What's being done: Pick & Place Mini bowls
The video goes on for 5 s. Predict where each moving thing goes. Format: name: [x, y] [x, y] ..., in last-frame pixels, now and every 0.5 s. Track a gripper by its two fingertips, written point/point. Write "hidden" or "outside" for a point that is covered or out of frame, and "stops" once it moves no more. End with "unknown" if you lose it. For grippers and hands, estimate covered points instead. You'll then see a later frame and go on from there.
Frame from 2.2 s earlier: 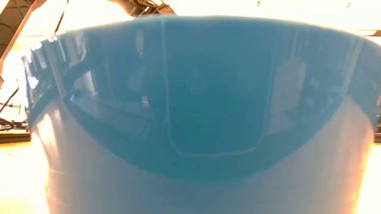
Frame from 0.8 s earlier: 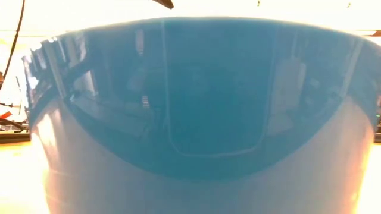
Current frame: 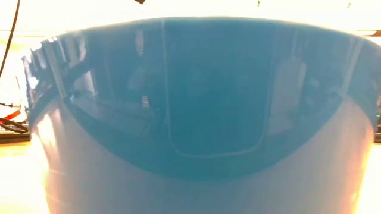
blue mini bowl: [204, 126] [204, 126] [204, 126] [204, 126] [204, 126] [204, 126] [204, 126] [202, 119] [194, 106] [157, 88] [131, 66]
left gripper: [143, 2]/[141, 3] [153, 11]/[151, 13] [167, 25]/[154, 29] [172, 38]/[147, 42] [169, 50]/[135, 51] [170, 58]/[133, 59] [179, 62]/[146, 65] [147, 57]/[125, 62] [114, 50]/[100, 56] [57, 27]/[48, 34] [35, 0]/[31, 7]

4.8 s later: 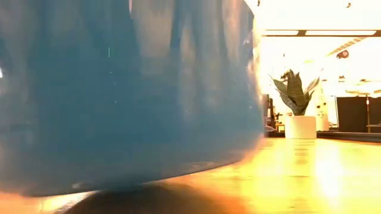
blue mini bowl: [116, 82] [152, 41] [180, 9] [172, 20] [165, 50] [159, 57] [154, 65] [153, 67] [153, 70] stops
left gripper: [3, 0]/[0, 9] [82, 0]/[78, 5] [147, 2]/[141, 3] [152, 15]/[147, 19] [152, 45]/[147, 49] [148, 53]/[143, 55] [144, 60]/[140, 62] [144, 62]/[139, 63] [146, 62]/[137, 62] [148, 60]/[140, 61] [150, 59]/[144, 59]

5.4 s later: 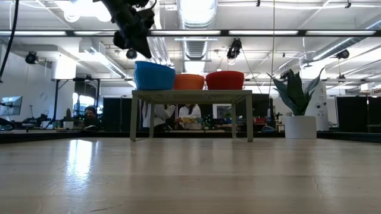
left gripper: [151, 57]/[148, 58] [155, 61]/[152, 62] [159, 65]/[155, 66] [158, 63]/[155, 63] [149, 36]/[147, 37] [129, 12]/[127, 13] [111, 2]/[109, 4] outside outside outside outside

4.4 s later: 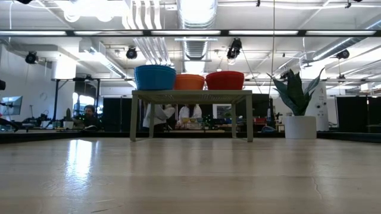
left gripper: outside outside [85, 7]/[84, 9] [95, 28]/[94, 31] [96, 35]/[95, 38] [99, 41]/[98, 44] [101, 51]/[100, 53] stops
right gripper: outside outside [330, 5]/[330, 6] [321, 23]/[321, 26] [317, 32]/[317, 34] [317, 37]/[317, 40] stops

